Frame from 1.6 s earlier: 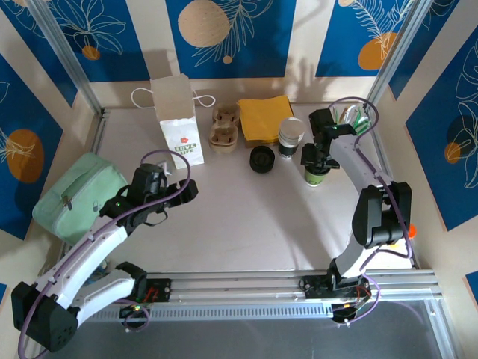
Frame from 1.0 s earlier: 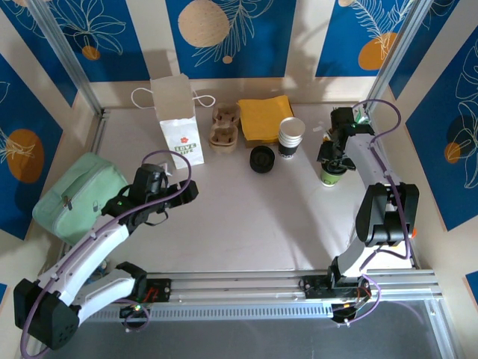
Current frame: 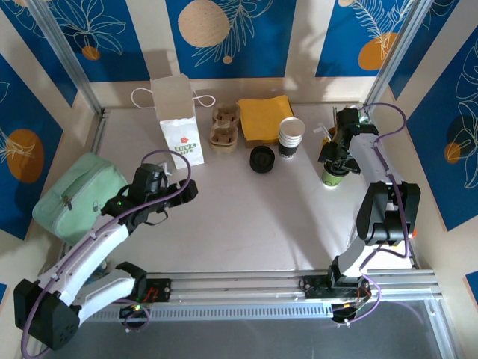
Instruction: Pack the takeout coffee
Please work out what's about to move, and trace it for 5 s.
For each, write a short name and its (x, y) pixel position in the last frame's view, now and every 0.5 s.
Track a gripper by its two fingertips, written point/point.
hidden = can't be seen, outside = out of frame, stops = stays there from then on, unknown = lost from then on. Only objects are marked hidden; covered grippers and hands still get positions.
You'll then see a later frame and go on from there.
robot's left gripper: (174, 194)/(193, 187) (174, 195)/(193, 188) (173, 193)/(192, 187) (177, 186)/(195, 180) (207, 167)/(224, 164) (228, 145)/(246, 143) (216, 139)/(233, 136) (210, 139)/(228, 136) (207, 139)/(223, 136) (208, 144)/(222, 141) (209, 141)/(223, 137)
robot's right gripper: (328, 163)/(351, 169) (331, 156)/(354, 164) (315, 143)/(337, 151) (270, 155)/(287, 156) (261, 177)/(280, 176) (261, 177)/(282, 175) (257, 178)/(277, 176) stops

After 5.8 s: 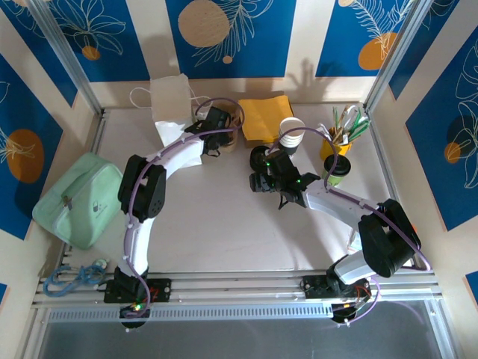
brown pulp cup carrier: (226, 124) (227, 123) (228, 122) (231, 118) (231, 113) (229, 148) (228, 178) (226, 187) (225, 189) stops
robot's left gripper: (209, 141)/(221, 136) (212, 140)/(219, 137) (214, 138)/(217, 137) (216, 132)/(216, 132) (212, 126)/(212, 126) (202, 163)/(202, 163) (198, 190)/(198, 190) (197, 198)/(197, 198) stops
robot's right gripper: (256, 180)/(277, 176) (257, 180)/(277, 177) (258, 180)/(278, 177) (258, 180)/(279, 177) (258, 174)/(279, 171) (253, 167)/(272, 160) (226, 189)/(246, 174) (228, 192)/(244, 179) (222, 197)/(239, 185) (222, 195)/(234, 186) (222, 197)/(234, 187)

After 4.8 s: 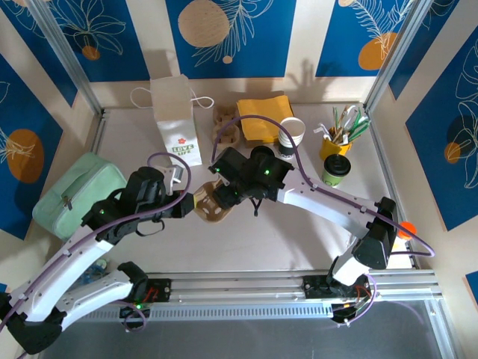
white paper bag: (176, 123) (176, 123) (176, 123) (176, 123) (176, 123) (176, 123) (176, 123) (177, 125) (186, 139) (194, 153) (204, 178)
brown pulp cup carrier: (223, 191) (223, 190) (228, 188) (238, 187) (247, 188) (251, 189) (253, 189) (255, 189) (261, 187) (266, 185) (279, 184)
robot's left gripper: (195, 200)/(195, 200) (194, 200)/(194, 200) (189, 196)/(198, 196) (144, 146)/(162, 139) (143, 119)/(159, 113) (148, 107)/(157, 105) (149, 109)/(155, 107) (154, 113)/(155, 112) (164, 115)/(165, 115) (173, 140)/(174, 140) (183, 170)/(183, 170)
robot's right gripper: (222, 197)/(234, 187) (222, 195)/(232, 187) (228, 192)/(236, 185) (240, 192)/(248, 186) (248, 195)/(255, 191) (252, 196)/(259, 192) (253, 197)/(261, 193) (256, 197)/(264, 193) (260, 196)/(268, 191) (266, 194)/(274, 189) (276, 191)/(284, 186)

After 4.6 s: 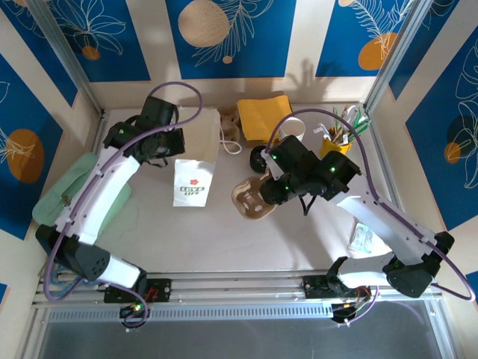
white paper bag: (196, 156) (206, 183) (215, 185) (230, 189) (232, 190) (232, 190) (232, 190) (232, 191) (232, 194) (232, 199) (232, 200)
brown pulp cup carrier: (267, 185) (282, 183) (288, 176) (277, 166) (265, 161) (250, 153) (241, 152) (236, 161) (234, 172) (234, 179) (234, 184)
robot's left gripper: (175, 145)/(175, 145) (184, 173)/(185, 173) (198, 179)/(199, 179) (209, 180)/(209, 180) (205, 184)/(213, 183) (175, 183)/(189, 181) (163, 189)/(179, 187) (161, 189)/(178, 187) (159, 191)/(177, 189) (156, 193)/(174, 190) (157, 195)/(176, 193)
robot's right gripper: (267, 193)/(275, 188) (279, 189)/(287, 184) (282, 179)/(291, 173) (273, 170)/(282, 164) (263, 167)/(271, 159) (251, 159)/(256, 148) (240, 157)/(243, 145) (236, 168)/(239, 157) (236, 182)/(238, 171) (236, 190)/(238, 179) (237, 196)/(239, 186)

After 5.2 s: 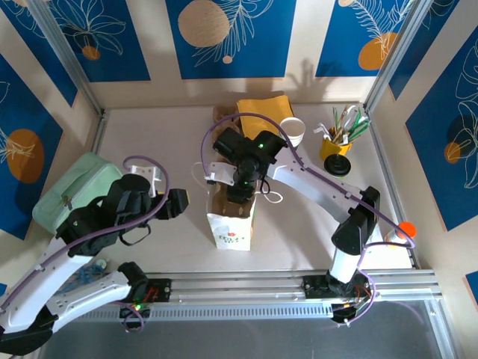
brown pulp cup carrier: (234, 185) (237, 188) (238, 187) (237, 186) (235, 188) (237, 191) (236, 194) (235, 196) (235, 199) (235, 202) (235, 205)
robot's left gripper: (165, 194)/(185, 193) (198, 191)/(211, 195) (208, 190)/(216, 192) (204, 184)/(206, 185) (205, 184)/(205, 184) (206, 184)/(206, 184) stops
robot's right gripper: (236, 197)/(238, 187) (239, 200)/(241, 190) (239, 199)/(241, 189) (238, 199)/(240, 190) (237, 200)/(240, 191) (240, 204)/(242, 196) (239, 208)/(241, 199) (240, 211)/(242, 203) (239, 213)/(242, 205) (239, 216)/(242, 208) (240, 219)/(242, 210)

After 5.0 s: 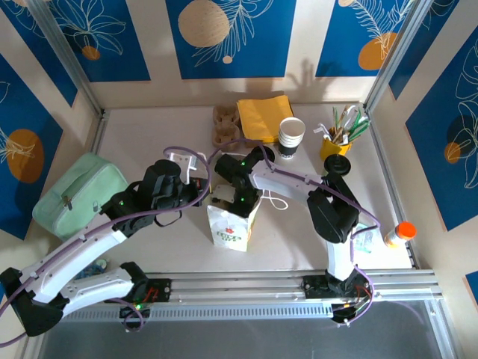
white paper bag: (235, 202) (235, 202) (234, 201) (234, 201) (233, 201) (233, 203) (234, 206) (242, 209) (249, 212) (253, 212) (257, 212)
brown pulp cup carrier: (235, 205) (235, 207) (234, 206) (234, 205) (233, 205) (232, 208) (233, 210) (242, 212) (250, 215) stops
robot's left gripper: (209, 183)/(209, 183) (209, 183)/(209, 183) (209, 182)/(210, 182) (210, 182)/(210, 182) (209, 181)/(209, 181) (208, 182)/(208, 182) (208, 184)/(208, 184) (200, 185)/(205, 185) (190, 180)/(202, 181) (194, 181)/(206, 182) (201, 182)/(214, 182)
robot's right gripper: (240, 219)/(242, 210) (240, 221)/(243, 211) (238, 221)/(243, 207) (237, 221)/(241, 206) (235, 217)/(239, 206) (236, 216)/(239, 206) (238, 216)/(240, 206) (237, 215)/(239, 205) (230, 206)/(233, 194) (232, 203)/(235, 191) (239, 184)/(247, 167)

